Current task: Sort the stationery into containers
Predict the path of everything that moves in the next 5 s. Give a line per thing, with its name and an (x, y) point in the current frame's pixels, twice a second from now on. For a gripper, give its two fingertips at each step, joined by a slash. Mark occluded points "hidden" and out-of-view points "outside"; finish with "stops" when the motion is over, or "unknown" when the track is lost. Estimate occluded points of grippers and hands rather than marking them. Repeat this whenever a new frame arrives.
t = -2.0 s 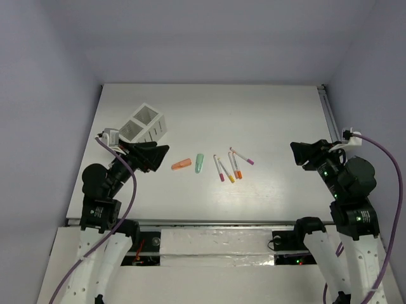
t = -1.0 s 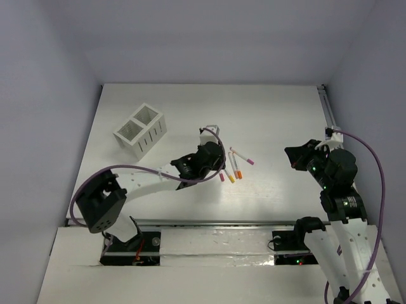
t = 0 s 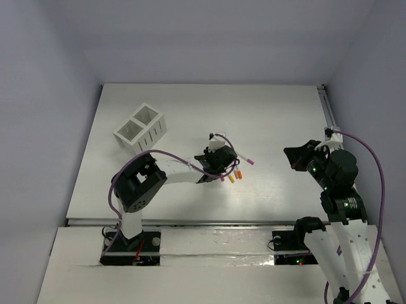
white marker with dark pink cap: (219, 168) (218, 168) (216, 167) (194, 149) (138, 111) hidden hidden (127, 117) hidden (136, 132) (136, 132)
robot's left gripper: (214, 163)/(216, 163) (214, 163)/(217, 163) (214, 161)/(215, 161) (208, 138)/(208, 138) (121, 99)/(122, 99) (112, 104)/(113, 103) (123, 113)/(124, 112) (121, 114)/(122, 114) (121, 117)/(129, 114) (175, 99)/(175, 99) (210, 166)/(215, 165)
robot's right gripper: (285, 147)/(285, 147) (285, 147)/(285, 147) (284, 147)/(284, 147) (259, 155)/(259, 155) (240, 159)/(240, 159) (238, 160)/(238, 160) (235, 162)/(235, 162) (234, 163)/(234, 163) (234, 162)/(234, 162) (242, 159)/(242, 159) (251, 157)/(251, 157)

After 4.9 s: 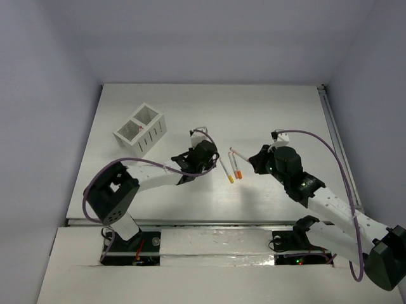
white marker with yellow cap: (226, 170) (226, 170) (226, 170) (219, 169) (198, 150) (164, 119) hidden hidden hidden hidden (133, 130)
robot's left gripper: (208, 159)/(210, 159) (218, 164)/(224, 163) (219, 162)/(223, 161) (213, 159)/(216, 159) (214, 158)/(215, 158) (190, 113)/(190, 113) (109, 98)/(109, 97) (109, 110)/(110, 110) (117, 111)/(118, 111) (121, 114)/(124, 113) (144, 105)/(144, 105)

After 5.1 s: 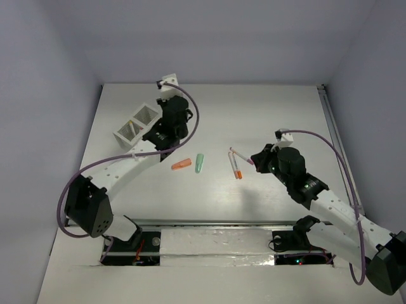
white marker with peach cap: (233, 165) (233, 165) (233, 165) (233, 165) (230, 163) (220, 148) hidden hidden hidden hidden (136, 132)
robot's left gripper: (173, 98)/(173, 98) (224, 148)/(229, 148) (227, 156)/(231, 156) (229, 156)/(232, 156) (227, 155)/(229, 155) (222, 144)/(223, 144) (136, 97)/(137, 97) (114, 109)/(115, 108) (114, 112)/(115, 111) (116, 116)/(119, 114) (141, 111)/(142, 110)
robot's right gripper: (252, 155)/(252, 155) (265, 156)/(265, 156) (265, 155)/(265, 155) (264, 156)/(264, 156) (263, 156)/(264, 156) (262, 156)/(263, 156) (259, 157)/(260, 157) (257, 158)/(258, 158) (255, 157)/(255, 157) stops

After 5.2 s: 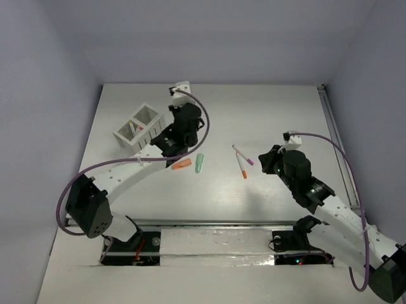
white marker with orange cap: (241, 165) (241, 165) (241, 165) (239, 164) (237, 163) hidden hidden hidden (120, 116) (121, 120) (123, 123)
robot's left gripper: (186, 106)/(186, 106) (234, 162)/(238, 162) (239, 163)/(244, 163) (236, 158)/(239, 158) (232, 157)/(233, 157) (221, 154)/(221, 154) (168, 106)/(169, 106) (113, 102)/(114, 102) (113, 115)/(113, 114) (118, 118)/(119, 117) (119, 119)/(119, 119)
robot's right gripper: (261, 154)/(261, 154) (279, 152)/(279, 152) (276, 153)/(276, 153) (275, 154)/(275, 154) (274, 153)/(274, 153) (273, 153)/(273, 153) (272, 153)/(272, 153) (271, 153)/(271, 153) (269, 153)/(269, 153) stops

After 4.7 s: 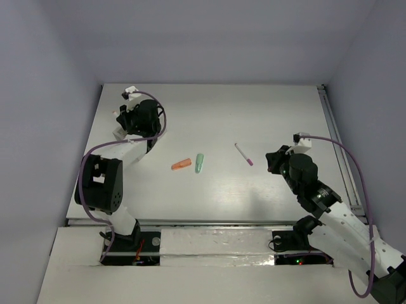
white marker with orange cap: (122, 121) (124, 124) (128, 130) (128, 131) (128, 131) (128, 131) (128, 131) (128, 131) (128, 131) (128, 131) hidden
white marker with magenta cap: (244, 155) (244, 155) (244, 155) (244, 155) (244, 155) (244, 155) (242, 155) (237, 155) (233, 153) hidden hidden
robot's left gripper: (118, 118)/(118, 118) (118, 120)/(121, 119) (134, 111)/(137, 109) (219, 121)/(219, 121) (233, 146)/(240, 145) (235, 148)/(242, 147) (235, 147)/(238, 147) (230, 146)/(233, 147) (230, 146)/(230, 146) (173, 93)/(174, 93) (111, 108)/(112, 107)
robot's right gripper: (268, 152)/(268, 152) (262, 155)/(262, 155) (258, 159)/(259, 160) (272, 152)/(272, 152) (278, 151)/(278, 151) (276, 151)/(276, 151) stops

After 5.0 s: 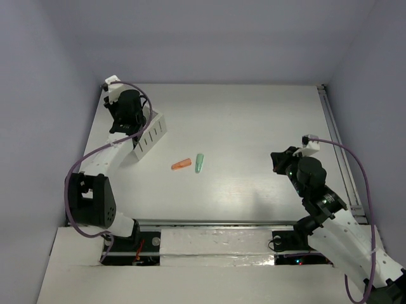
white marker with magenta cap: hidden hidden (121, 118) (121, 120) (122, 131) hidden (123, 135) stops
translucent green stationery piece: (199, 163) (199, 163) (199, 163) (199, 163) (199, 163) (199, 163) (199, 163) (201, 163) (194, 150) (175, 121) (153, 116)
robot's left gripper: (111, 108)/(112, 107) (109, 109)/(110, 109) (111, 112)/(112, 112) (114, 115)/(115, 114) (115, 116)/(122, 113) (123, 98)/(123, 97) (135, 141)/(137, 141) (130, 155)/(133, 155) (126, 157)/(129, 156) (125, 151)/(128, 151) (125, 150)/(128, 149)
robot's right gripper: (273, 152)/(273, 152) (272, 152)/(272, 152) (270, 153)/(270, 153) (269, 152)/(269, 152) (267, 152)/(267, 152) (237, 162)/(247, 162) (201, 155)/(217, 153) (197, 156)/(209, 154) (200, 151)/(205, 151) (171, 103)/(177, 103) (146, 98)/(151, 97)

